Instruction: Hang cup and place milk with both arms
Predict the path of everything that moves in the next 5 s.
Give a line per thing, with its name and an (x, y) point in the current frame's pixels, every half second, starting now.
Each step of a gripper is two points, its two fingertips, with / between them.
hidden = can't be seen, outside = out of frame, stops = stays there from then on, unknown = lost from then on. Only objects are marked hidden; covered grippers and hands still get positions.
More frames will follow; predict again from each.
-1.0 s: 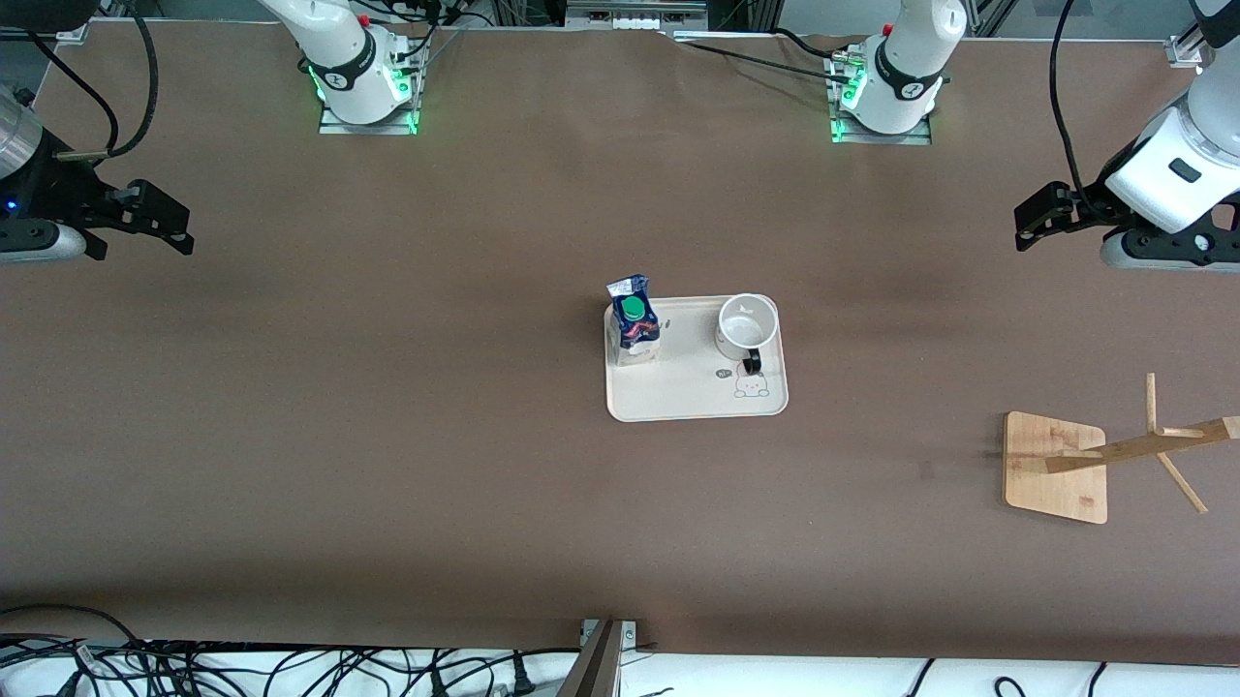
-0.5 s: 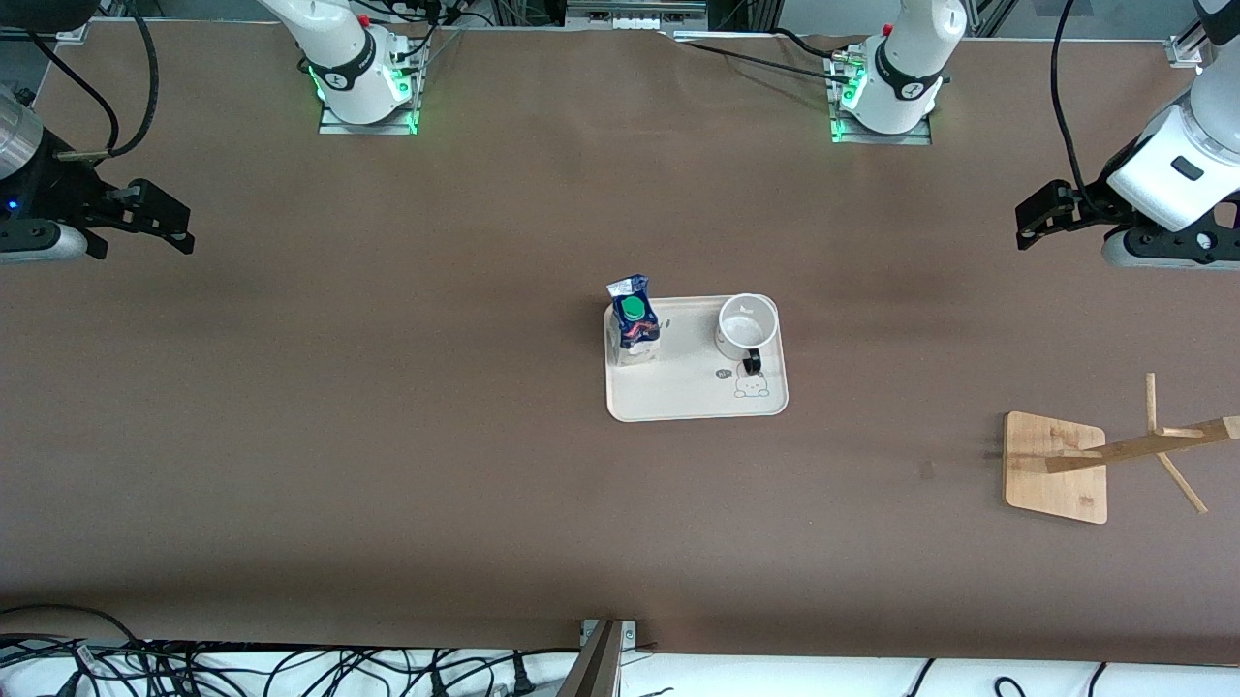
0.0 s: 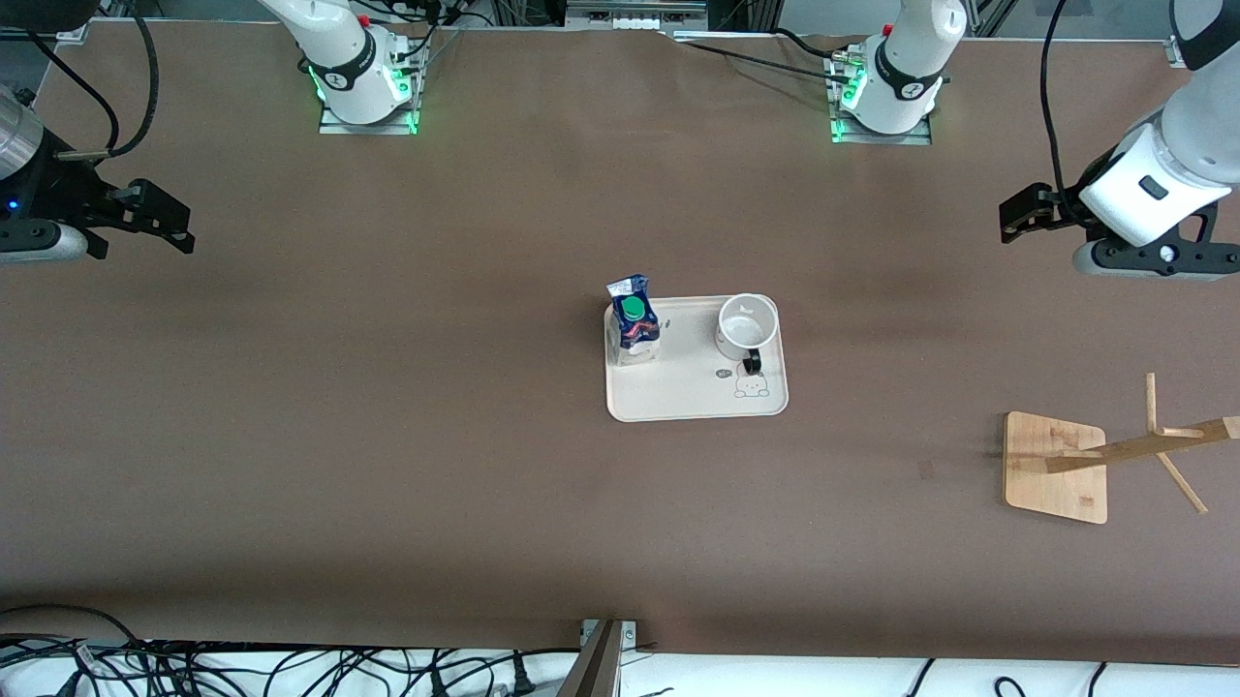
white smiley mug: (748, 329) (748, 329) (748, 329) (748, 329) (748, 329) (761, 330) (805, 331) (979, 357) (1074, 405) (1117, 415) (1158, 399)
robot's left gripper: (1008, 235)/(1086, 239) (957, 260)/(1031, 266) (828, 304)/(893, 303) (716, 326)/(773, 319) (704, 332)/(753, 325) (718, 329)/(728, 328) (766, 326)/(770, 326) (964, 337)/(970, 336) (1057, 386)/(1063, 386) (1090, 398)/(1095, 398) (1128, 386)/(1133, 386)
robot's right gripper: (108, 251)/(188, 247) (108, 251)/(188, 247) (112, 252)/(191, 247) (100, 253)/(179, 251) (103, 254)/(182, 251) (105, 254)/(184, 251) (105, 254)/(185, 251) (190, 280)/(263, 269) (420, 304)/(484, 287) (572, 315)/(633, 303) (598, 309)/(655, 299)

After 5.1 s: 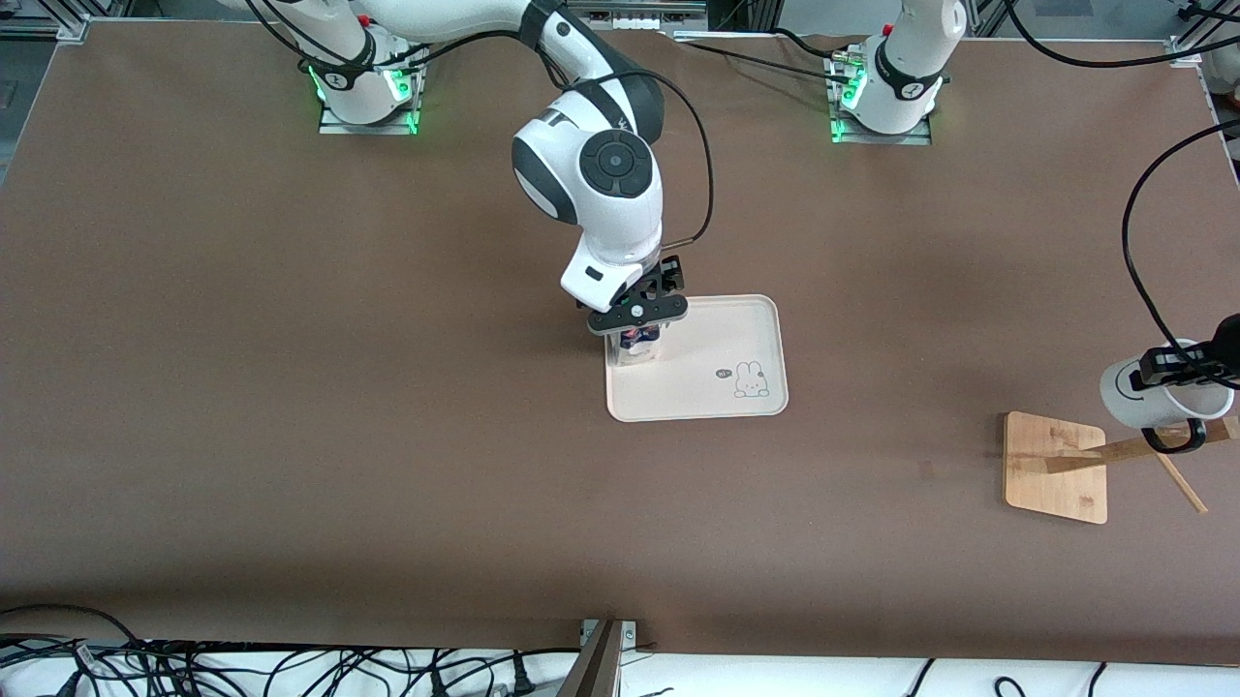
white smiley mug: (1164, 397) (1148, 463) (1142, 455) (1137, 444) stops
blue and white milk carton: (634, 318) (634, 323) (552, 344) (465, 366) (341, 372) (316, 370) stops
robot's left gripper: (1133, 384)/(1137, 384) (1110, 367)/(1160, 371) (1058, 318)/(1140, 333) (1046, 319)/(1126, 335) (1036, 282)/(1114, 294) (1019, 276)/(1096, 281) (1021, 267)/(1099, 271) (1011, 263)/(1089, 269) stops
robot's right gripper: (600, 309)/(657, 299) (609, 315)/(643, 309) (603, 314)/(628, 310) (461, 353)/(490, 346) (294, 373)/(321, 365) (273, 371)/(300, 366) (258, 371)/(313, 361) (200, 355)/(268, 342) (123, 286)/(197, 275) (128, 242)/(200, 233) (137, 247)/(208, 238)

